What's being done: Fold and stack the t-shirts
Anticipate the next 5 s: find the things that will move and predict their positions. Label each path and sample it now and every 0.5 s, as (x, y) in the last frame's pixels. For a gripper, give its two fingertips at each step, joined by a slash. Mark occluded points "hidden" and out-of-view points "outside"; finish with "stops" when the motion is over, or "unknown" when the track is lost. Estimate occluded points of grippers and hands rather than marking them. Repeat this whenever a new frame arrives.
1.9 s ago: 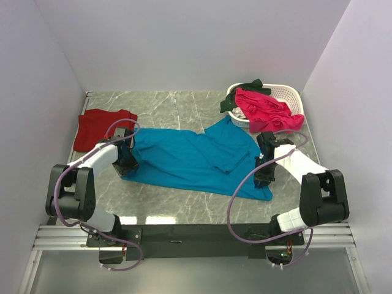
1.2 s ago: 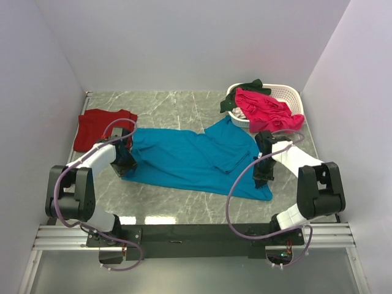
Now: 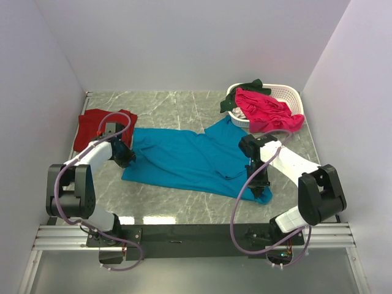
robot's left gripper: (131, 164)/(134, 161) (131, 171)/(133, 169) (121, 171)/(129, 165) (119, 170)/(126, 165) (122, 172)/(127, 168) (124, 170)/(124, 170) (121, 169)/(121, 169) (118, 176)/(118, 176) (114, 181)/(114, 181) (99, 176)/(116, 164) (136, 157)/(155, 149)
robot's right gripper: (256, 197)/(256, 197) (257, 198)/(257, 198) (257, 197)/(257, 197) (256, 197)/(256, 197) (256, 198)/(256, 198) (256, 197)/(256, 197) (256, 197)/(256, 197) (256, 198)/(256, 198) (257, 197)/(257, 197) (252, 195)/(264, 195) (225, 171)/(237, 171)

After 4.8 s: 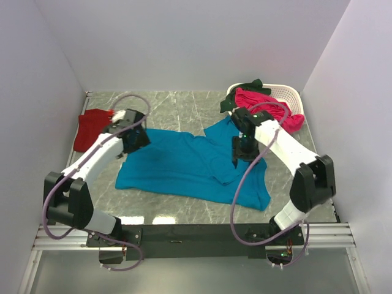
robot's left gripper: (123, 154)/(142, 145) (140, 168)/(159, 160) (139, 173)/(158, 165) (138, 176)/(157, 168) (136, 181)/(155, 173) stops
robot's right gripper: (236, 168)/(248, 168) (215, 179)/(226, 178) (220, 183)/(229, 182) (226, 177)/(226, 177) (223, 164)/(232, 160) (224, 168)/(234, 166) (221, 180)/(231, 179) (226, 170)/(236, 169) (230, 152)/(239, 152) (240, 187)/(249, 188) (241, 184)/(250, 187)

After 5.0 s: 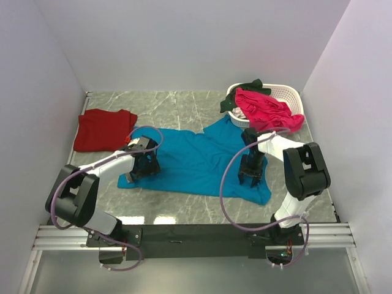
robot's left gripper: (136, 181)/(155, 173) (134, 186)/(154, 179) (152, 157)/(171, 150) (204, 171)/(223, 176) (204, 176)/(222, 182) (203, 176)/(221, 183) (202, 175)/(220, 183) (204, 170)/(222, 177) (176, 168)/(195, 171) (152, 175)/(172, 174) (151, 171)/(171, 169)
robot's right gripper: (241, 183)/(251, 186) (249, 170)/(259, 172) (254, 179)/(264, 181) (255, 188)/(262, 190) (260, 189)/(260, 189) (264, 180)/(264, 180) (264, 182)/(274, 184) (253, 179)/(263, 180) (246, 192)/(256, 194) (253, 194)/(264, 195) (254, 170)/(265, 172)

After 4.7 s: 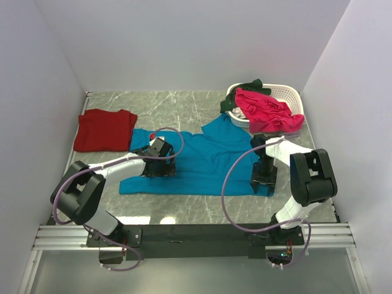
teal t-shirt: (196, 161) (197, 162) (197, 162) (198, 169) (200, 176) stops
robot's left gripper: (152, 175)/(171, 173) (153, 167)/(172, 165) (152, 169)/(172, 165) (152, 173)/(171, 167) (150, 184)/(169, 177) (133, 143)/(151, 135) (128, 145)/(143, 139) (131, 146)/(144, 140) (134, 145)/(141, 142) (133, 147)/(140, 144) (133, 147)/(139, 144)
robot's right gripper: (257, 193)/(268, 195) (246, 160)/(256, 162) (234, 180)/(243, 181) (237, 189)/(246, 190) (239, 199)/(248, 201) (235, 174)/(245, 175) (232, 172)/(242, 173) (231, 171)/(240, 172) (230, 167)/(240, 168) (233, 137)/(241, 138) (233, 129)/(240, 130)

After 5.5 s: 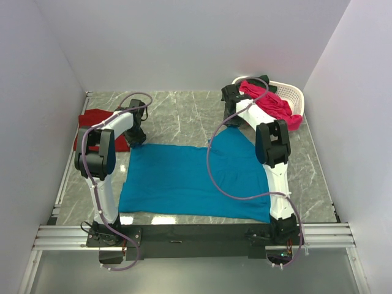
teal t-shirt: (200, 179) (200, 179) (200, 179) (200, 179) (200, 179) (200, 180) (199, 181) (198, 184) (198, 187) stops
robot's left gripper: (133, 147)/(139, 145) (133, 148)/(139, 145) (128, 143)/(135, 140) (131, 144)/(137, 141) (134, 145)/(134, 145) (134, 144)/(134, 144) (132, 144)/(132, 144) (129, 149)/(129, 149) (128, 159)/(128, 159) (128, 163)/(128, 163) (124, 169)/(124, 169)
robot's right gripper: (229, 125)/(235, 126) (235, 129)/(235, 129) (235, 130)/(235, 130) (235, 131)/(235, 131) (236, 132)/(236, 132) (242, 133)/(242, 133) (249, 146)/(249, 146) (251, 157)/(251, 157) (254, 170)/(254, 170) (252, 178)/(252, 178) (254, 183)/(254, 183)

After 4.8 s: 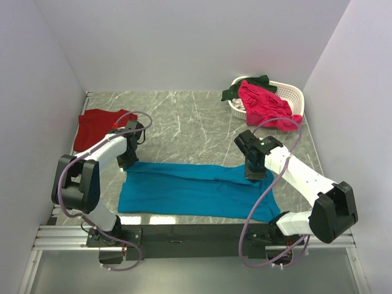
robot's left gripper: (125, 168)/(125, 168) (123, 172)/(127, 171) (121, 162)/(135, 158) (141, 156)/(154, 152) (144, 162)/(156, 158) stops
robot's right gripper: (254, 181)/(254, 181) (254, 186)/(254, 186) (249, 187)/(260, 187) (224, 172)/(233, 172) (225, 166)/(235, 168) (223, 171)/(232, 172) (222, 177)/(230, 178) (217, 186)/(226, 186) (220, 190)/(228, 190) (254, 160)/(263, 165) (258, 160)/(266, 164)

